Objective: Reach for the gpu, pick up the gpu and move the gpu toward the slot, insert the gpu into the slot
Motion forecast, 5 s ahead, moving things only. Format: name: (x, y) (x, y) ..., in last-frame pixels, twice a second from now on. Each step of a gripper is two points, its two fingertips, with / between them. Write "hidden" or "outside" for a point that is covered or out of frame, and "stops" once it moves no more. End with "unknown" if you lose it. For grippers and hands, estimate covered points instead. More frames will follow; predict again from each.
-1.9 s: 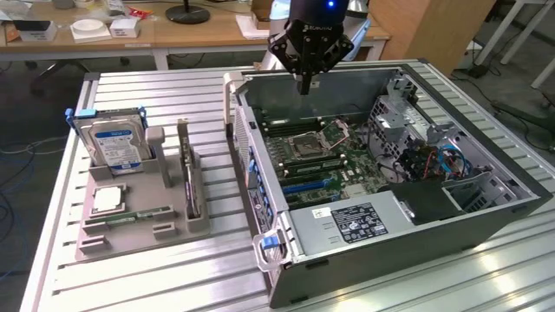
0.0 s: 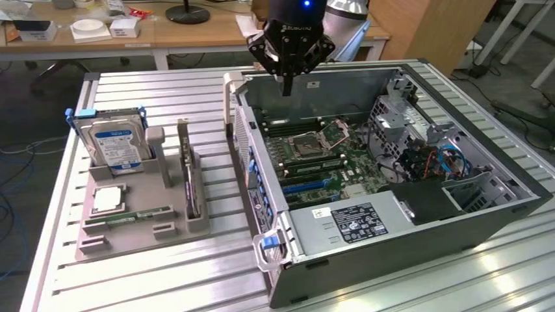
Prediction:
gripper: (284, 95)/(284, 95) (278, 95)/(277, 95) (271, 96)/(271, 96) (265, 96)/(265, 96) (258, 97)/(258, 97) (251, 98)/(251, 98) (244, 98)/(244, 98) (236, 99)/(236, 99) (228, 100)/(228, 100) (219, 101)/(219, 101) (210, 102)/(210, 102)

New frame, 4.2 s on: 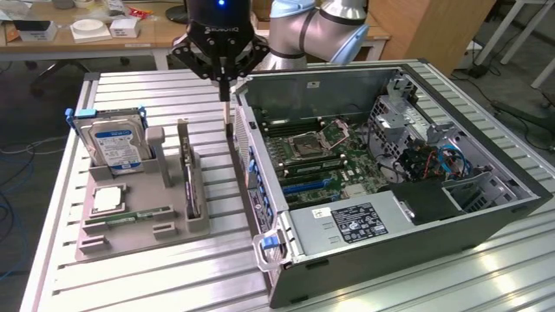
gripper: (224, 100)/(224, 100) (216, 101)/(216, 101) (207, 102)/(207, 102) (199, 103)/(198, 103) (188, 104)/(188, 104) (182, 105)/(182, 105) (182, 105)/(182, 105) (182, 105)/(182, 105) (185, 105)/(180, 105) (185, 105)/(179, 106) (192, 105)/(172, 106)

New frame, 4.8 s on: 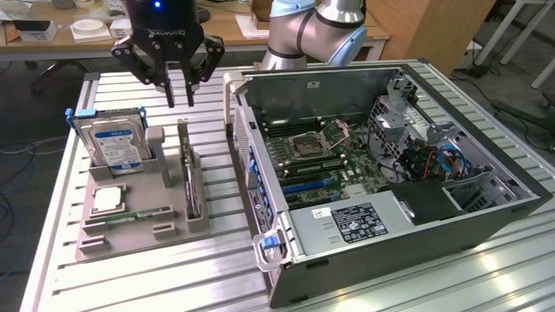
gripper: (188, 106)/(177, 106) (195, 105)/(168, 106) (195, 104)/(168, 107) (195, 106)/(168, 109) (195, 108)/(168, 111) (195, 110)/(169, 113) (196, 113)/(169, 116) (196, 114)/(169, 118) stops

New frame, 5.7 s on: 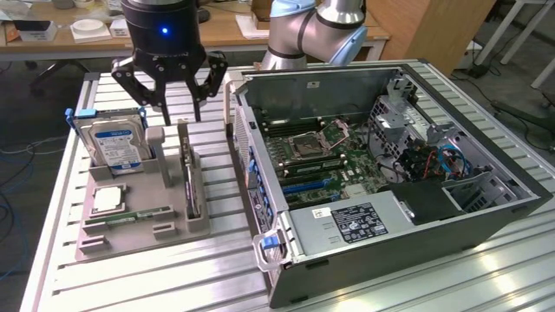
gripper: (197, 120)/(170, 124) (197, 122)/(170, 126) (197, 123)/(170, 127) (197, 124)/(171, 128) (197, 125)/(171, 130) (197, 127)/(171, 132) (198, 132)/(172, 137) (198, 136)/(173, 140) (200, 139)/(174, 144) (200, 144)/(175, 149) (201, 147)/(176, 152)

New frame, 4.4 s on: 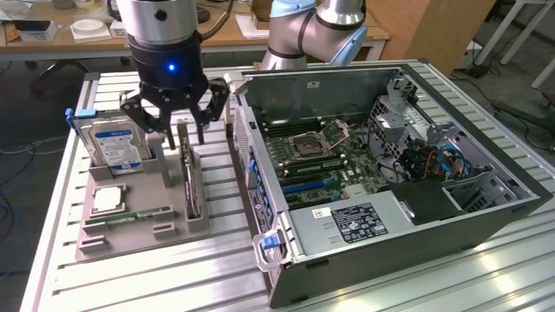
gripper: (200, 143)/(175, 148) (201, 147)/(176, 152) (200, 149)/(176, 153) (200, 152)/(175, 156) (199, 155)/(175, 159) (202, 157)/(172, 162) (203, 160)/(171, 165) (203, 163)/(172, 168) (203, 166)/(172, 171) (203, 170)/(173, 175) (203, 173)/(173, 178)

